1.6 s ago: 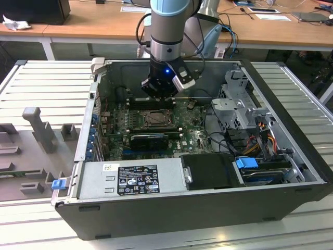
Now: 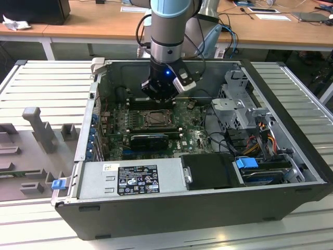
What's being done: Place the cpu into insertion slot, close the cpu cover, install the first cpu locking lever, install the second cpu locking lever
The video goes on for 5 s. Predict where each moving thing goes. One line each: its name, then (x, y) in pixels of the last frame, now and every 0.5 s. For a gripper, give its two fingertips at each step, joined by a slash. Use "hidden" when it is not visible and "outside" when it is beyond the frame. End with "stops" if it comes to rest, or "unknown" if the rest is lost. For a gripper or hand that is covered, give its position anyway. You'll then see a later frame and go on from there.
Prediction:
gripper: (162, 108)/(162, 108) (162, 106)/(162, 106) (162, 103)/(162, 103) (163, 106)/(162, 106) (163, 110)/(163, 110) (164, 114)/(164, 114) (164, 117)/(164, 117) (164, 119)/(164, 119) (159, 122)/(159, 122) (153, 123)/(153, 123) (150, 124)/(150, 124)

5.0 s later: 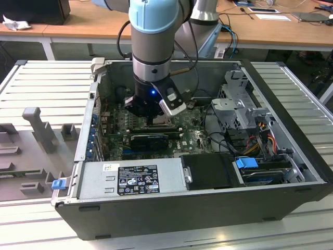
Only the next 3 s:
gripper: (150, 124)/(150, 124) (149, 126)/(149, 126) (146, 128)/(146, 128) (144, 128)/(144, 128) stops

